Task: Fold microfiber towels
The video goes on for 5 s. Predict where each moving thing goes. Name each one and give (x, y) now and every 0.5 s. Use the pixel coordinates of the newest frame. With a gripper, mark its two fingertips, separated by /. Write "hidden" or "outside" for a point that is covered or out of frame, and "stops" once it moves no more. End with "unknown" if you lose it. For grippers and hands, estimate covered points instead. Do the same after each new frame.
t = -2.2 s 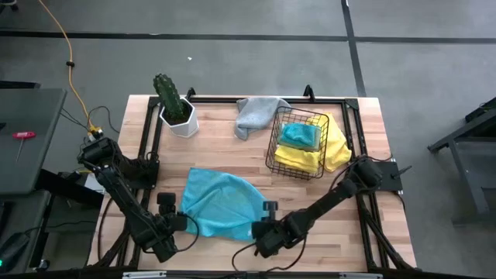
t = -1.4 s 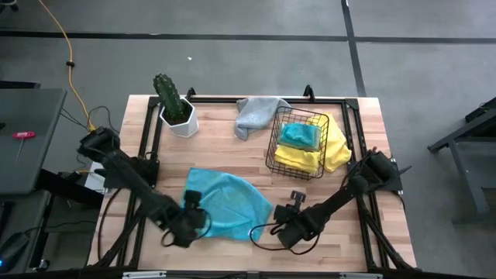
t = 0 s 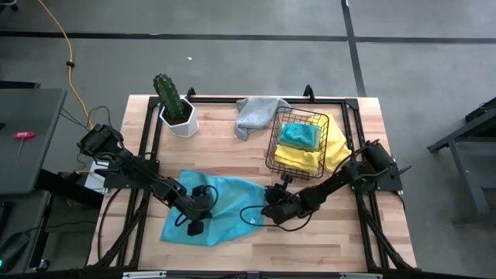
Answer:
turquoise microfiber towel: (211, 208) (207, 214) (203, 219) (201, 221) (200, 221) (205, 216) (214, 209) (215, 209) (214, 211) (218, 208) (225, 208)
robot's left gripper: (209, 217)/(209, 217) (208, 219)/(208, 219) (198, 230)/(198, 230) (200, 229)/(200, 229) (200, 229)/(200, 229) (201, 228)/(201, 228) (214, 213)/(214, 213) (212, 218)/(212, 218) (211, 220)/(211, 221) (217, 210)/(217, 212) (210, 212)/(208, 218)
robot's right gripper: (265, 189)/(266, 187) (249, 205)/(249, 205) (266, 198)/(266, 197) (254, 203)/(255, 196) (247, 184)/(250, 177) (247, 185)/(250, 178) (248, 217)/(248, 209) (252, 219)/(253, 211) (262, 216)/(264, 208) (265, 215)/(266, 208) (274, 216)/(276, 209)

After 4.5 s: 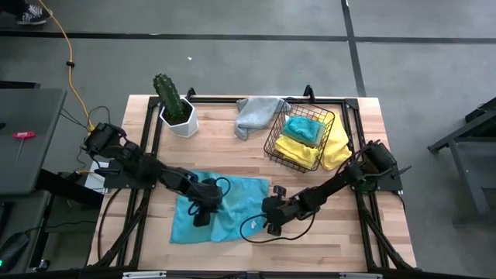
turquoise microfiber towel: (218, 208) (225, 208) (229, 208) stops
robot's left gripper: (217, 210)/(217, 212) (210, 212)/(208, 218) (201, 221)/(198, 228) (187, 228)/(184, 235) stops
robot's right gripper: (265, 215)/(266, 208) (274, 216)/(276, 209) (271, 221)/(272, 213) (266, 220)/(268, 212) (260, 220)/(261, 212) (260, 222)/(260, 214) (260, 219)/(260, 217) (261, 220)/(261, 216) (262, 225)/(262, 216) (261, 229)/(261, 221) (262, 228)/(262, 220)

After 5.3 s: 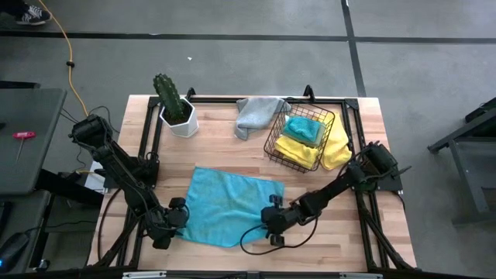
turquoise microfiber towel: (231, 208) (231, 208) (231, 208) (230, 208) (230, 210) (229, 209) (230, 202) (230, 197) stops
robot's left gripper: (185, 228)/(182, 235) (184, 229)/(182, 236) (179, 232)/(175, 239) (179, 232)/(175, 239) (177, 235)/(176, 236) (176, 242)/(176, 242) (181, 201)/(181, 201) (181, 191)/(181, 191) (186, 183)/(186, 183) (185, 183)/(185, 184) (183, 174)/(185, 183)
robot's right gripper: (262, 228)/(262, 221) (261, 222)/(261, 222) (259, 222)/(259, 222) (260, 223)/(260, 223) (261, 225)/(261, 225) (268, 229)/(268, 229) (266, 197)/(266, 197) (273, 185)/(273, 185) (274, 186)/(274, 186) (274, 185)/(274, 185) (269, 182)/(277, 175)

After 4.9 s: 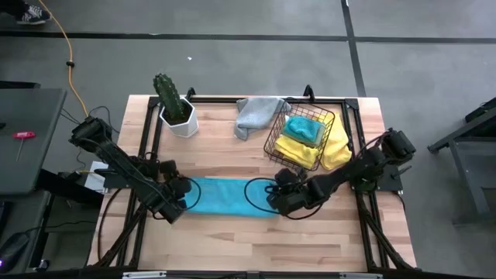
robot's left gripper: (182, 175)/(184, 183) (200, 199)/(199, 210) (204, 181)/(201, 192) (197, 176)/(193, 187) (197, 175)/(194, 186) (197, 175)/(194, 187) (197, 175)/(194, 187) (197, 175)/(194, 186) (205, 183)/(202, 194) (209, 187)/(207, 198) (209, 187)/(207, 198)
robot's right gripper: (270, 184)/(276, 178) (265, 183)/(274, 173) (232, 172)/(237, 159) (229, 180)/(232, 166) (229, 175)/(233, 162) (229, 175)/(233, 162) (229, 175)/(233, 162) (229, 174)/(233, 160) (238, 192)/(244, 180) (280, 202)/(291, 197) (272, 197)/(282, 192)

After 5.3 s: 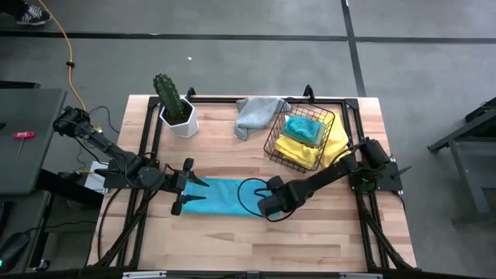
turquoise microfiber towel: (230, 197) (241, 196) (257, 196) (252, 196) (246, 196) (238, 197) stops
robot's left gripper: (209, 187)/(207, 198) (209, 187)/(207, 198) (209, 187)/(206, 198) (201, 191)/(200, 200) (209, 200)/(209, 200) (210, 201)/(210, 201) (210, 201)/(210, 201) (211, 200)/(211, 200) (202, 197)/(202, 197) stops
robot's right gripper: (270, 201)/(280, 197) (276, 200)/(281, 197) (301, 195)/(301, 195) (281, 199)/(281, 199) (253, 196)/(253, 196) (233, 196)/(233, 196) (223, 195)/(224, 195) (214, 195)/(219, 187) (230, 193)/(237, 182) (256, 193)/(266, 187) (252, 197)/(262, 193)

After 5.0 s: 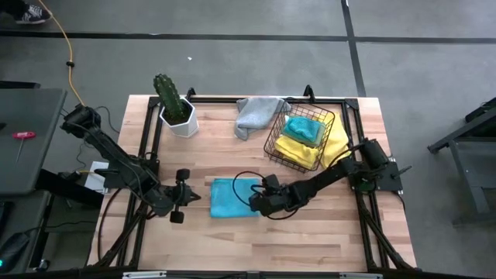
robot's left gripper: (200, 198)/(200, 198) (201, 194)/(201, 194) (201, 198)/(201, 198) (218, 199)/(218, 199) (224, 199)/(224, 199) (224, 199)/(224, 199) (224, 199)/(224, 199) (224, 199)/(224, 199) (215, 193)/(215, 193) (221, 193)/(221, 195) (228, 193)/(222, 202)
robot's right gripper: (252, 197)/(262, 193) (254, 198)/(260, 196) (269, 192)/(269, 192) (262, 195)/(262, 195) (255, 195)/(255, 195) (242, 192)/(242, 192) (234, 197)/(234, 197) (230, 196)/(233, 194) (238, 190)/(245, 182) (242, 202)/(248, 192) (239, 202)/(245, 192)

